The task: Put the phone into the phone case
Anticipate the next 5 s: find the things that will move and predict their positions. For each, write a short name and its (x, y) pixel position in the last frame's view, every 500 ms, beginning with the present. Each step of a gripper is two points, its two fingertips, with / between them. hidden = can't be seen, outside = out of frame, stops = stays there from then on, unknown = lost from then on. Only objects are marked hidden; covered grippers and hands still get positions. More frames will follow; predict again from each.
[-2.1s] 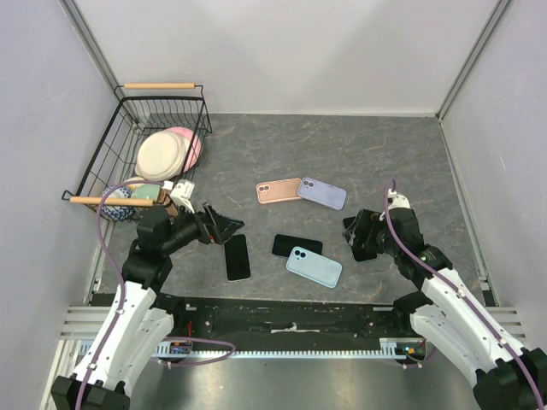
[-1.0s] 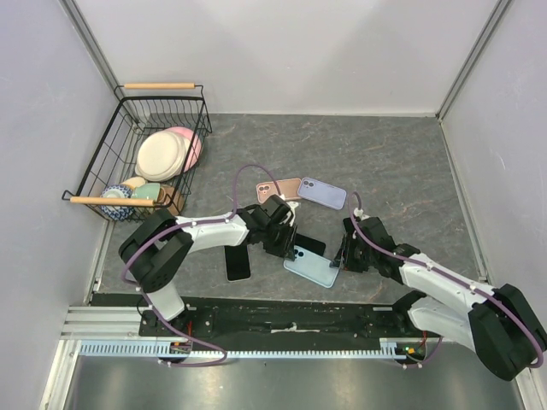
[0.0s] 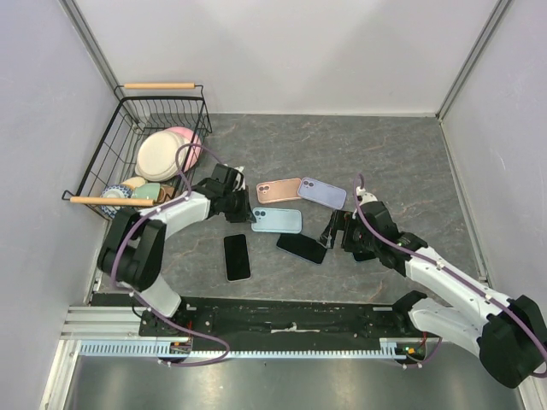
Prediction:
light blue phone case: (277, 220) (288, 213) (289, 205) (287, 205) (287, 205) (287, 205) (287, 205) (287, 205) (287, 205) (287, 211) (288, 223)
black phone with blue edge: (302, 248) (300, 245) (300, 243) (300, 243) (300, 243) (300, 243) (303, 263) (306, 273) stops
robot's left gripper: (255, 220)/(255, 220) (266, 212)/(266, 212) (268, 205)/(268, 205) (255, 210)/(267, 208) (276, 217)/(287, 218) (285, 221)/(296, 222) (287, 241)/(296, 243) (277, 249)/(289, 251) (256, 206)/(267, 206) (264, 209)/(264, 209) (265, 232)/(265, 232)
robot's right gripper: (319, 239)/(342, 242) (317, 243)/(339, 246) (316, 248)/(339, 250) (316, 250)/(338, 252) (313, 256)/(333, 261) (308, 257)/(326, 264) (304, 256)/(322, 263) (308, 255)/(327, 261) (314, 257)/(335, 261) stops

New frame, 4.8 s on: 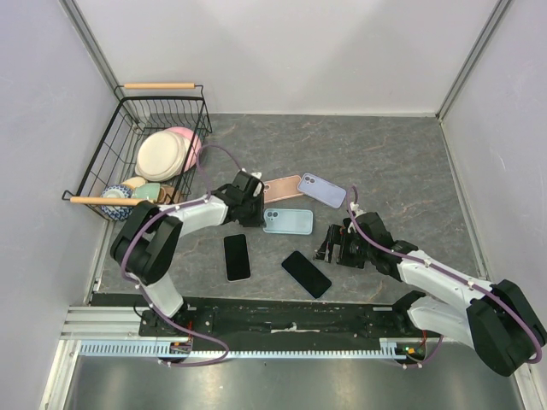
black phone with blue edge: (306, 274) (306, 274) (306, 274) (306, 274) (305, 274) (302, 272) (298, 270) (300, 264) (286, 246) (265, 230) (273, 235)
robot's left gripper: (265, 225)/(265, 225) (258, 234)/(272, 233) (266, 233)/(281, 234) (276, 250)/(289, 251) (279, 252)/(291, 253) (284, 254)/(295, 255) (281, 260)/(290, 260) (289, 260)/(290, 260) (282, 245)/(282, 245) (253, 229)/(253, 229) (263, 233)/(263, 233)
robot's right gripper: (314, 257)/(336, 261) (314, 255)/(335, 258) (315, 255)/(335, 259) (321, 269)/(339, 277) (319, 280)/(336, 289) (313, 278)/(327, 289) (306, 265)/(322, 274) (306, 263)/(323, 271) (306, 252)/(324, 257) (303, 244)/(318, 241) (303, 241)/(306, 231)

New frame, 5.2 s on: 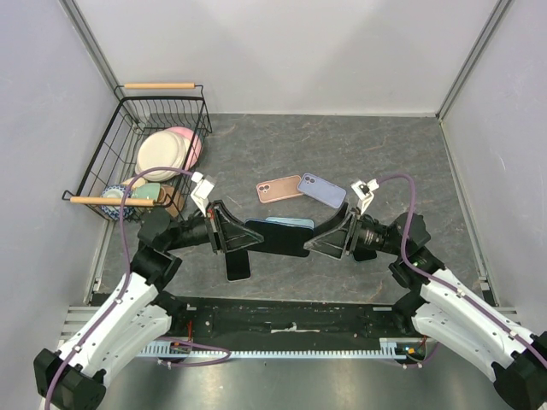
light blue phone case: (289, 230) (289, 230) (289, 230) (289, 230) (289, 230) (289, 230) (289, 230) (289, 230) (289, 236) (290, 250) (291, 255)
black phone with blue edge: (279, 238) (278, 239) (277, 240) (277, 240) (292, 236) (308, 231) (320, 228) (320, 229) (320, 229) (318, 228) (314, 231)
robot's left gripper: (263, 235)/(263, 235) (265, 237)/(265, 237) (264, 238)/(264, 238) (262, 235)/(264, 241) (244, 224)/(258, 226) (232, 231)/(250, 230) (246, 230)/(261, 229) (260, 230)/(269, 231) (267, 230)/(267, 230) (267, 249)/(267, 249) (260, 242)/(281, 243)
robot's right gripper: (305, 244)/(305, 234) (304, 243)/(303, 240) (299, 244)/(299, 244) (297, 244)/(297, 244) (294, 242)/(294, 242) (328, 228)/(328, 228) (332, 232)/(332, 232) stops

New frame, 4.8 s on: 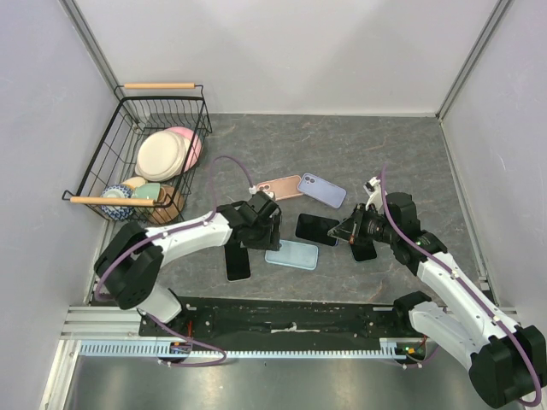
black phone with blue edge: (317, 229) (308, 236) (300, 244) (294, 245) (292, 251) (289, 251) (291, 251) (290, 251) (289, 251) stops
robot's left gripper: (260, 247)/(278, 248) (261, 238)/(281, 237) (252, 235)/(267, 233) (251, 237)/(266, 236) (249, 240)/(264, 239) (248, 247)/(263, 245) (248, 249)/(263, 246) (254, 250)/(267, 247) (267, 247)/(279, 244) (261, 236)/(275, 235) (271, 240)/(280, 240)
robot's right gripper: (331, 232)/(331, 232) (328, 235)/(328, 235) (315, 244)/(315, 244) (308, 247)/(308, 247) (307, 251)/(307, 251) (305, 253)/(305, 253) (309, 252)/(309, 252) (307, 253)/(307, 253) (307, 254)/(307, 254) (307, 252)/(307, 252) (302, 254)/(302, 254)

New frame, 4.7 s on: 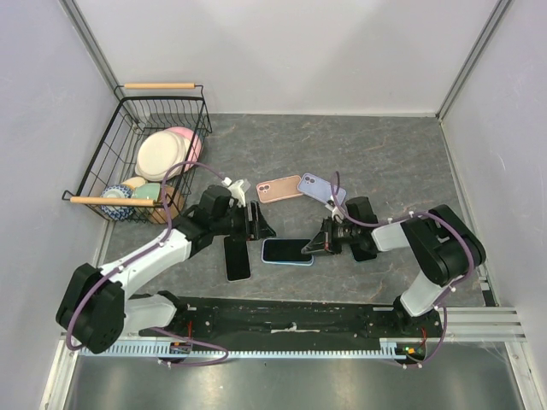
robot's left gripper: (261, 234)/(275, 234) (282, 246)/(282, 246) (292, 252)/(292, 252) (290, 253)/(290, 253) (285, 256)/(285, 256) (284, 257)/(284, 257) (284, 256)/(284, 256) (282, 250)/(282, 250) stops
robot's right gripper: (305, 253)/(305, 253) (299, 254)/(299, 254) (295, 253)/(298, 254) (293, 253)/(299, 254) (290, 254)/(302, 253) (289, 254)/(304, 252) (289, 253)/(305, 250) (304, 255)/(323, 251) (303, 256)/(315, 256) (301, 257)/(307, 258) (305, 258)/(305, 258)

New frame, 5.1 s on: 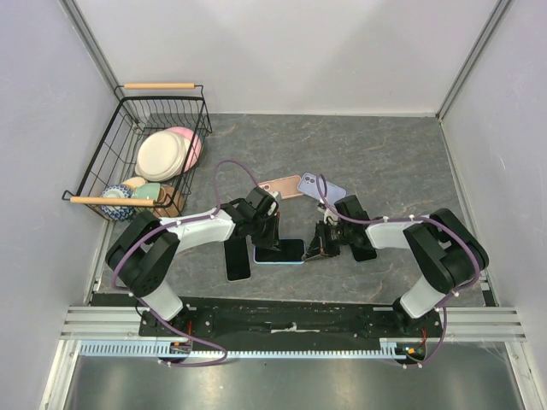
robot's left gripper: (280, 248)/(280, 248) (280, 248)/(280, 248) (280, 247)/(280, 247) (279, 247)/(279, 247) (279, 248)/(279, 248) (282, 245)/(282, 245) (295, 242)/(295, 242) stops
robot's right gripper: (305, 258)/(305, 258) (306, 256)/(306, 256) (306, 242)/(323, 240) (304, 249)/(312, 250) (302, 242)/(306, 243) (302, 240)/(305, 241) (301, 241)/(304, 241) (299, 236)/(301, 236) (300, 229)/(304, 229) (304, 244)/(317, 243) (303, 241)/(311, 241)

